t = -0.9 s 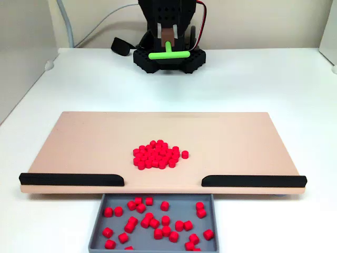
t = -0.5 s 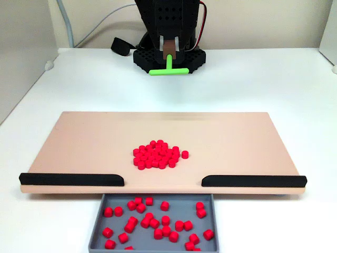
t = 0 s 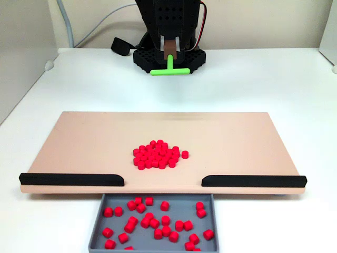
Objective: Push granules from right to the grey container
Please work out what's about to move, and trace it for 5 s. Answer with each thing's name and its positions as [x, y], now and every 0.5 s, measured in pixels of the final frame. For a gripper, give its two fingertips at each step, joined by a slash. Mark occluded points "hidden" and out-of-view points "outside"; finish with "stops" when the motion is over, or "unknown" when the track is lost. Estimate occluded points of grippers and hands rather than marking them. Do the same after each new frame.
green T-shaped pusher with brown handle: [170, 60] [171, 60] [169, 61] [170, 60] [161, 62] [144, 67] [127, 73] [106, 82] [90, 103] [84, 125] [96, 140]
gripper: [163, 46]/[171, 47] [163, 46]/[172, 47] [163, 51]/[172, 51] [162, 46]/[170, 46] [159, 46]/[167, 46] [135, 50]/[143, 49] [105, 61]/[112, 58] [84, 77]/[89, 73] [65, 100]/[70, 95] [59, 123]/[64, 119] [68, 138]/[73, 132]

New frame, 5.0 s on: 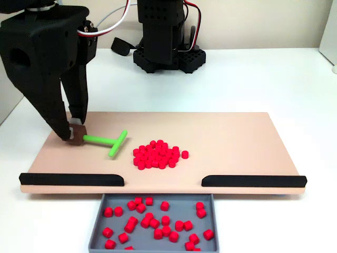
green T-shaped pusher with brown handle: [96, 140] [96, 145] [102, 147] [110, 149] [112, 150] [115, 151] [119, 153] [120, 154] [122, 154] [126, 155] [102, 129]
pile of red granules: [158, 155] [158, 155] [158, 155] [159, 156] [159, 156] [160, 156] [163, 158] [164, 158] [165, 158] stops
gripper: [68, 138]/[73, 132] [68, 144]/[73, 139] [77, 148]/[82, 142] [84, 149]/[88, 143] [86, 150]/[90, 144] [88, 150]/[93, 144] [93, 151]/[97, 145] [94, 151]/[100, 145] [95, 151]/[101, 146] [99, 152]/[105, 146] [75, 128]/[83, 124]

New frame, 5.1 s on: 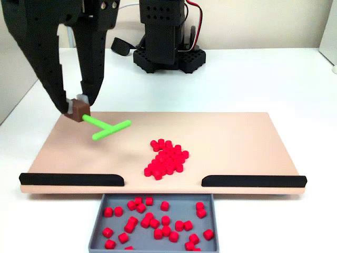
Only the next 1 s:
green T-shaped pusher with brown handle: [95, 122] [157, 80] [173, 67]
gripper: [69, 115]/[79, 111] [146, 66]/[155, 66] [168, 54]/[177, 55]

